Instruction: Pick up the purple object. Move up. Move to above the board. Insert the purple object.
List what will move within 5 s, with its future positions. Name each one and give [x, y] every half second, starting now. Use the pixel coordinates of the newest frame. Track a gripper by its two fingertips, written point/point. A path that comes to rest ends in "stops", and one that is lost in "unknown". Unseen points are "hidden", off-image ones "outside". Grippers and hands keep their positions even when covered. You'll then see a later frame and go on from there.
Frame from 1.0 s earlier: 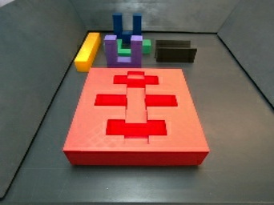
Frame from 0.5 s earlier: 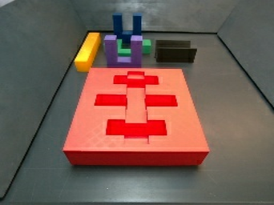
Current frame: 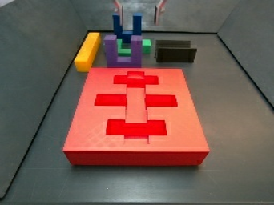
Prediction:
purple U-shaped block: [123, 53] [123, 53] [123, 53] [123, 52] [122, 52] [121, 51] [120, 50] [120, 45] [119, 23] hidden hidden
gripper: [155, 21]/[123, 21] [156, 30]/[124, 30] [152, 38]/[122, 37] [150, 48]/[120, 46] [141, 47]/[128, 47] [139, 47]/[126, 46] [139, 45]/[126, 44] [140, 45]/[127, 45] [141, 19]/[126, 18] outside outside

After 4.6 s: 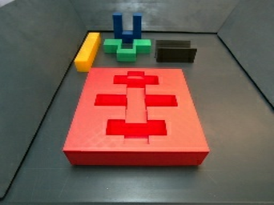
purple U-shaped block: hidden hidden [104, 4] [107, 15] [117, 33] [131, 68] [145, 91] [146, 99] [136, 104] [138, 105] [137, 108]
gripper: outside outside outside outside [161, 7]/[131, 7] [173, 53]/[144, 53] [188, 79]/[160, 80] [187, 87]/[160, 89] [172, 94]/[146, 96] [173, 96]/[147, 97] [174, 97]/[148, 98]

